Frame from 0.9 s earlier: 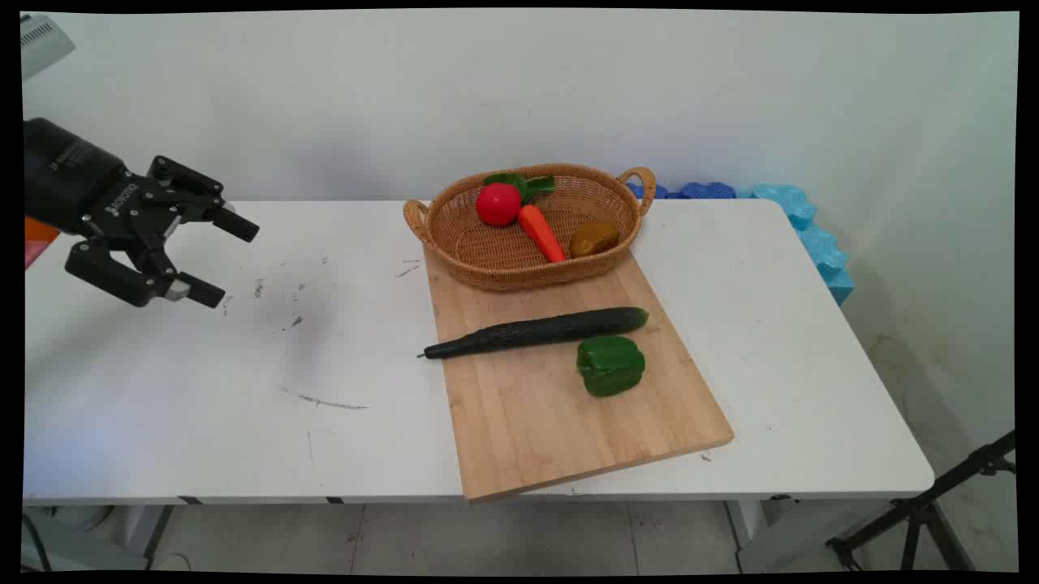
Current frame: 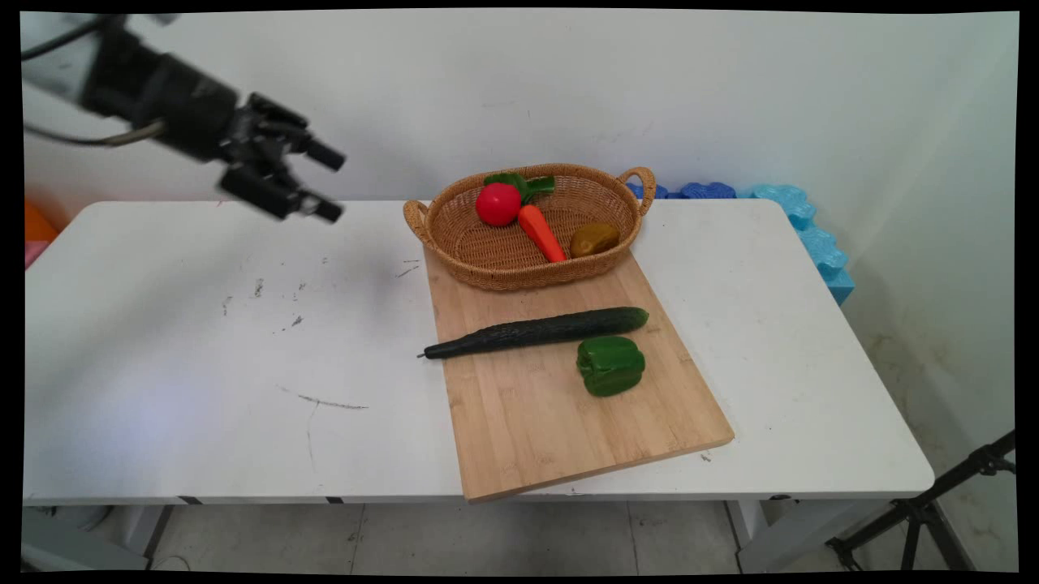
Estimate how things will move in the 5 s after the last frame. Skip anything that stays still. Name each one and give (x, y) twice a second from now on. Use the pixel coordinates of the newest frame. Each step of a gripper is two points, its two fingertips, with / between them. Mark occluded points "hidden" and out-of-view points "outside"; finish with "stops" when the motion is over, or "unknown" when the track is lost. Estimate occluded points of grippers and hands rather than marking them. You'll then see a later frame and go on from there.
brown potato: (594, 242) (594, 242) (594, 242) (594, 242) (594, 242) (594, 242) (591, 241) (595, 229) (585, 188) (566, 165) (513, 214)
black two-finger gripper: (338, 214)/(341, 162) (452, 179)/(433, 141) (544, 180)/(532, 165) (566, 200)/(559, 184) (589, 219)/(585, 203) (609, 237)/(607, 219) (606, 240)/(605, 224) (611, 226)/(608, 213) (600, 188)/(594, 174) (580, 168)/(571, 152) (523, 219)/(515, 196)

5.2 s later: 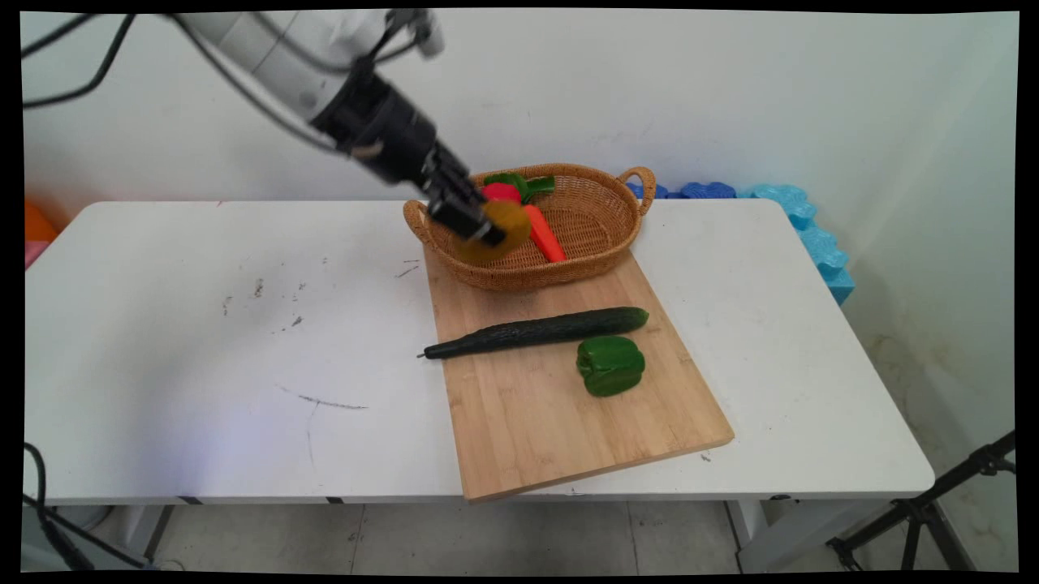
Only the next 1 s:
brown potato: (492, 234) (472, 308) (481, 364)
black two-finger gripper: (500, 240)/(492, 214) (480, 320)/(474, 289) (489, 375)/(481, 345)

